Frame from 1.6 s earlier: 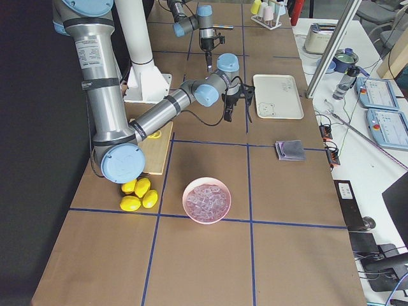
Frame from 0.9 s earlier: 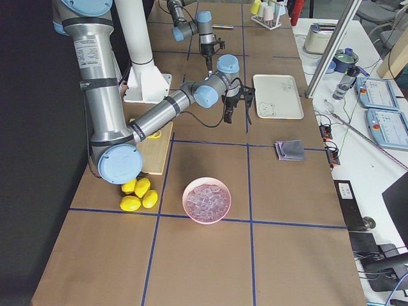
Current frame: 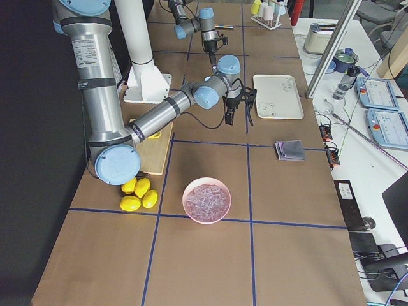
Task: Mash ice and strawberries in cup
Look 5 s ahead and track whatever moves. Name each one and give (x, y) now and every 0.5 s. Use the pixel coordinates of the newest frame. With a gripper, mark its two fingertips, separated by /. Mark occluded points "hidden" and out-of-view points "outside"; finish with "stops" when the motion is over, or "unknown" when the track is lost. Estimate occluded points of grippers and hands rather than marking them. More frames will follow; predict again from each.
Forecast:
robot's left gripper: (214, 69)/(215, 72) (219, 57)/(218, 61) (224, 33)/(221, 38) (225, 14)/(223, 20) (226, 15)/(225, 21) (227, 17)/(227, 23) (228, 19)/(228, 24) (227, 21)/(227, 27) (226, 22)/(226, 27) (227, 25)/(226, 26) (232, 28)/(231, 29)
robot's right gripper: (235, 109)/(231, 124) (237, 116)/(233, 132) (239, 130)/(237, 147) (242, 136)/(241, 153) stops

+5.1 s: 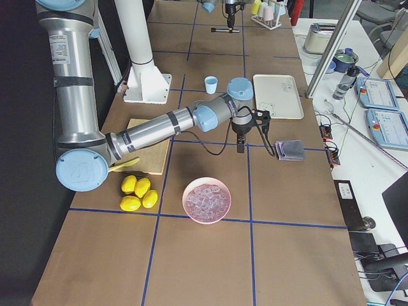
metal muddler with black tip: (225, 31) (221, 44) (217, 54) (218, 57) (216, 62) (215, 66) (214, 69) (213, 72) (218, 69) (227, 61) (233, 53)
robot's left gripper: (232, 30)/(231, 31) (225, 46)/(223, 46) (225, 53)/(222, 54) (224, 53)/(220, 55) (222, 56)/(218, 57) (220, 62)/(216, 64) (220, 66)/(216, 68) (218, 67)/(215, 69) (221, 62)/(217, 64) (232, 53)/(228, 55) (242, 52)/(239, 55)

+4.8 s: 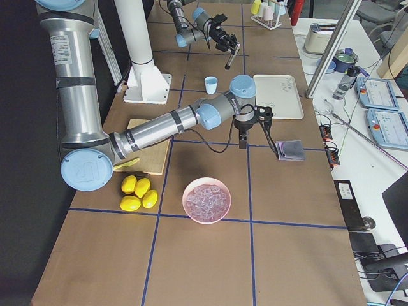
metal muddler with black tip: (233, 56) (233, 47) (234, 37) (234, 29) (228, 27) (222, 25) stops
robot's left gripper: (239, 51)/(235, 53) (247, 52)/(244, 55) (251, 39)/(249, 41) (239, 25)/(238, 27) (229, 22)/(229, 24) (227, 23)/(227, 25) stops

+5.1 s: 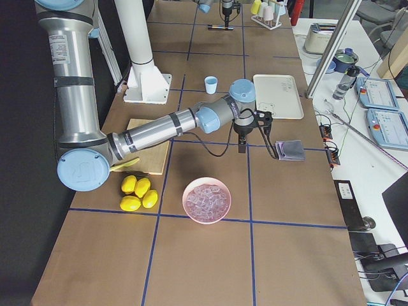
robot's left gripper: (227, 20)/(227, 27) (231, 10)/(230, 17) outside outside outside outside outside outside outside outside outside
robot's right gripper: (244, 134)/(243, 152) (248, 142)/(247, 161) (239, 172)/(243, 193) (231, 194)/(234, 217) (227, 199)/(230, 222) (226, 202)/(228, 225) (231, 194)/(235, 217) (234, 191)/(240, 213) (229, 192)/(234, 215) (224, 194)/(228, 217) (221, 194)/(225, 217)

